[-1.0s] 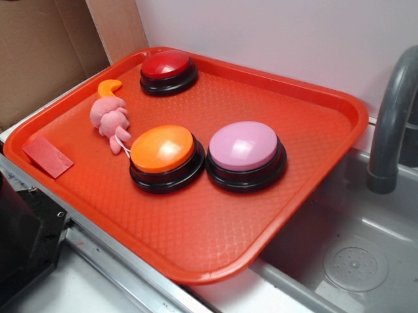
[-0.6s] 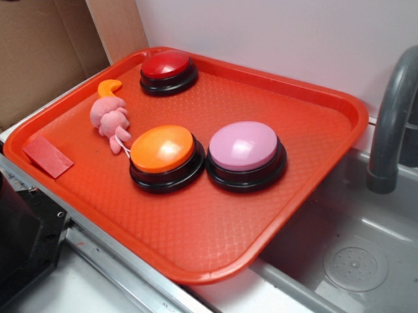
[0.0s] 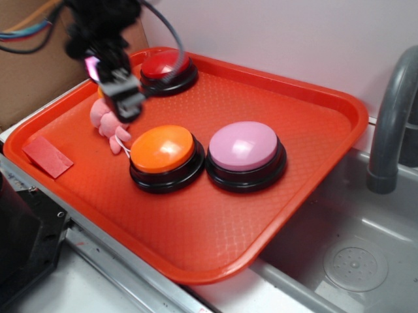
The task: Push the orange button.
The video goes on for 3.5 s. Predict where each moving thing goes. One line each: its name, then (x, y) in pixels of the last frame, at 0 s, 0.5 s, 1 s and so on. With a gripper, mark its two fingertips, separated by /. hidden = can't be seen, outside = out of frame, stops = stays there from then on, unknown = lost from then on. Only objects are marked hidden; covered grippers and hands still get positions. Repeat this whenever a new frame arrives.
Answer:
robot's right gripper: (109, 87)/(131, 118) (165, 122)/(179, 154) (164, 137)/(176, 167) (156, 119)/(166, 152) (144, 109)/(154, 142) (142, 102)/(153, 134) (142, 99)/(153, 129) (139, 98)/(151, 128)

